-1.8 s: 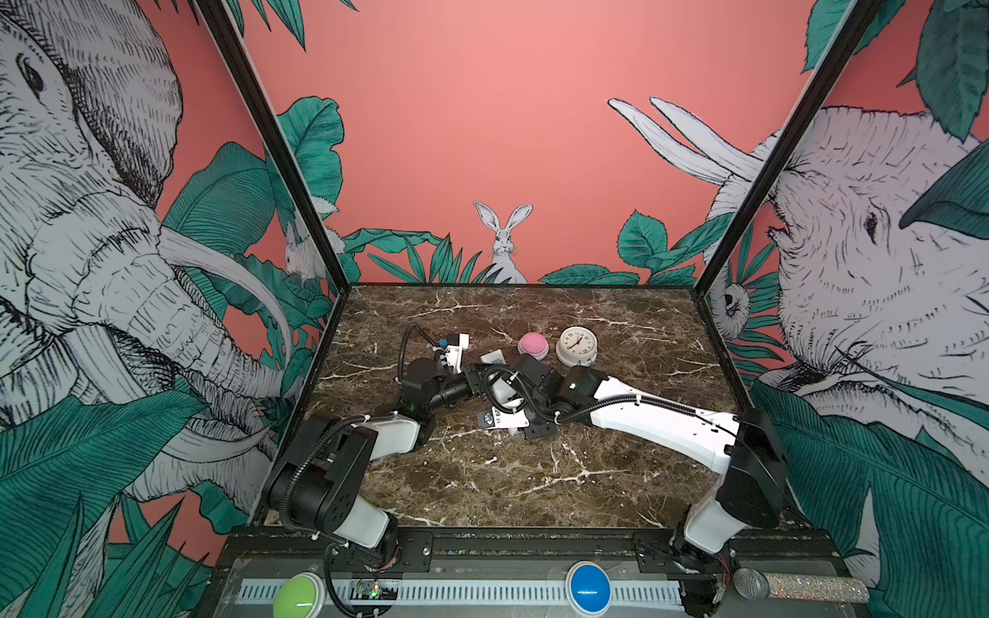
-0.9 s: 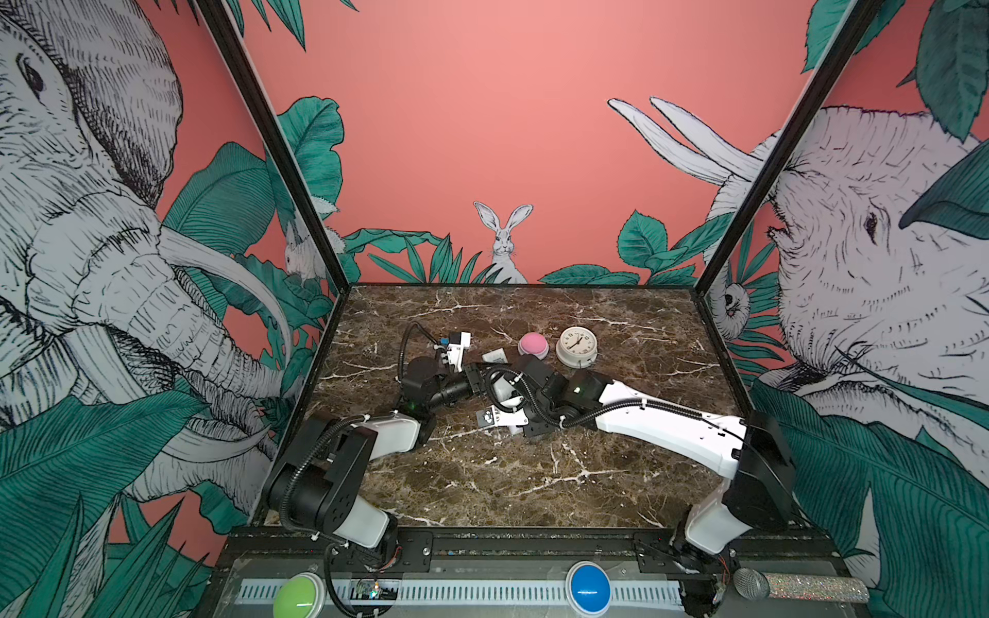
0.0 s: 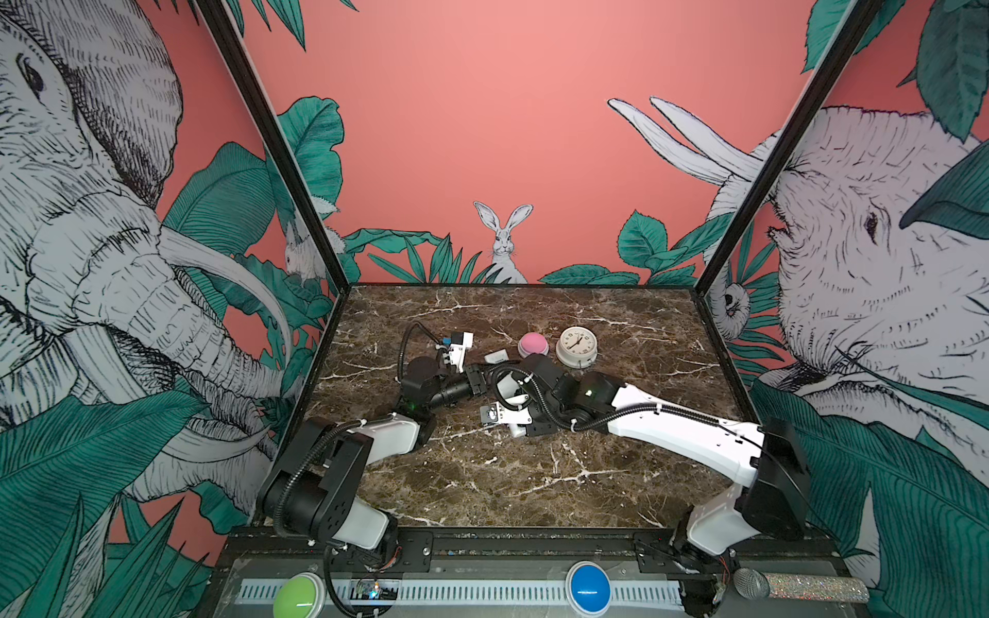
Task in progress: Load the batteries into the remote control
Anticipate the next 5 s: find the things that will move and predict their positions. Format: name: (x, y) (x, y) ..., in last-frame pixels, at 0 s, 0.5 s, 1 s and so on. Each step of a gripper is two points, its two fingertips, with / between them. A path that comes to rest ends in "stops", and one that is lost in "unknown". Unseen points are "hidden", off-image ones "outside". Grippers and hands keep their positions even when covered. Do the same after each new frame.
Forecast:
robot's right gripper: (516, 413)/(515, 404) (522, 414)/(524, 396) (517, 414)/(523, 389) (531, 403)/(542, 379) (552, 390)/(569, 373) (558, 396)/(570, 375) (557, 409)/(562, 387) (556, 404)/(559, 383) (552, 402)/(556, 383) stops

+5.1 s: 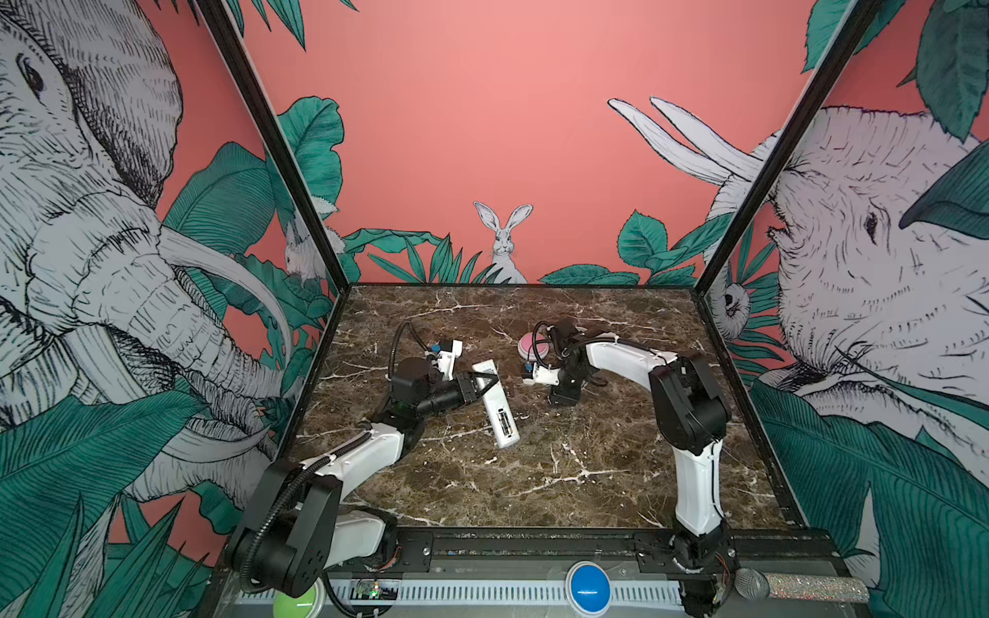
robot's right gripper: (553, 406)/(556, 391) (554, 404)/(556, 393) (555, 403)/(557, 397) (557, 411)/(563, 407) (555, 417)/(563, 414) (551, 408)/(564, 404) (552, 411)/(564, 407) (554, 410)/(561, 408) (554, 403)/(561, 401) (543, 390)/(550, 387) (527, 393)/(534, 390)

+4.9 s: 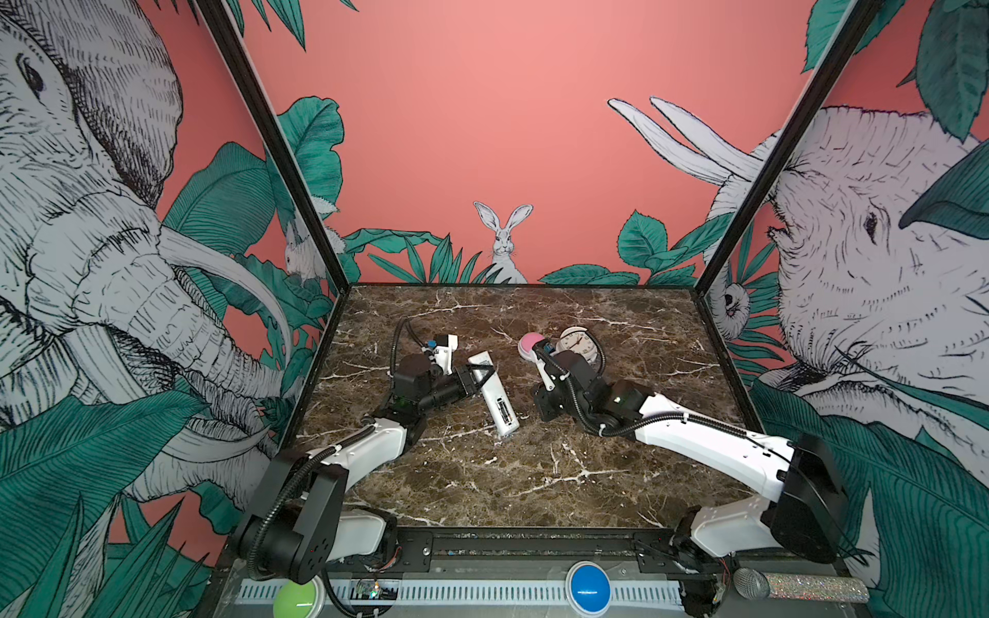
robot's right gripper: (531, 391)/(539, 388) (512, 389)/(518, 385) (498, 394)/(505, 390) (494, 394)/(501, 390) (497, 394)/(504, 390) (498, 394)/(505, 390) (497, 394)/(504, 391) stops

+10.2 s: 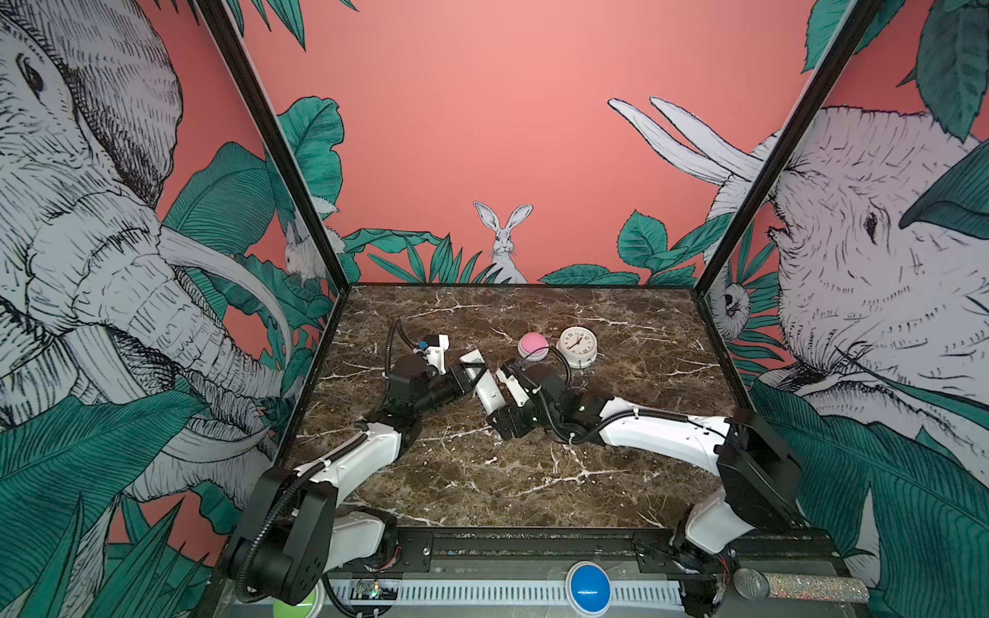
white remote control: (485, 391) (485, 391) (486, 390) (489, 387) (503, 374) (505, 365) (503, 358) (497, 361) stops
robot's left gripper: (483, 369)/(486, 367) (483, 368)/(486, 366) (483, 368)/(486, 366) (483, 367)/(490, 362) (485, 365)/(494, 362) (488, 354)/(502, 357) (494, 351)/(502, 360) stops
robot's right gripper: (489, 420)/(513, 405) (489, 420)/(505, 409) (490, 419)/(503, 411) (491, 416)/(504, 408) (502, 406)/(515, 398) (502, 400)/(511, 390) (498, 400)/(502, 388) (494, 406)/(494, 395) (493, 406)/(493, 396) (494, 406)/(493, 395) (494, 408)/(498, 387)

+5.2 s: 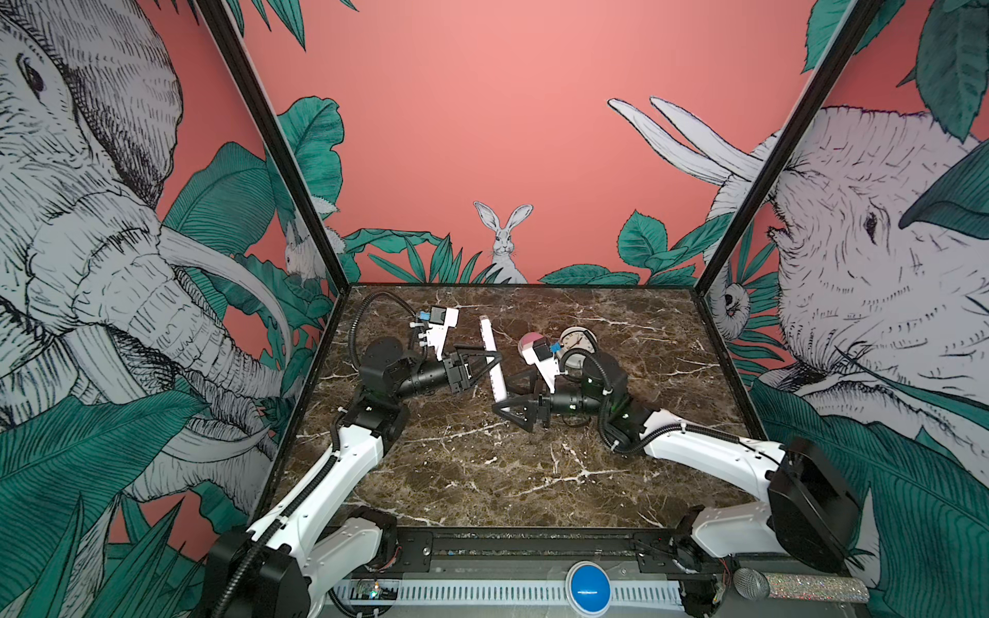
white remote control: (494, 363) (485, 369) (479, 381) (472, 393) (457, 406) (447, 410) (444, 412) stops
robot's left gripper: (494, 350)/(500, 355) (484, 356)/(494, 358) (477, 369)/(491, 369) (468, 387)/(483, 385) (452, 397)/(469, 395) (439, 399)/(457, 397) (437, 402)/(454, 400) (435, 407)/(453, 405) stops
robot's right gripper: (495, 409)/(501, 387) (501, 411)/(512, 386) (510, 410)/(528, 385) (515, 411)/(539, 387) (513, 418)/(538, 392) (514, 422)/(539, 395) (515, 421)/(540, 394) (514, 418)/(540, 391) stops

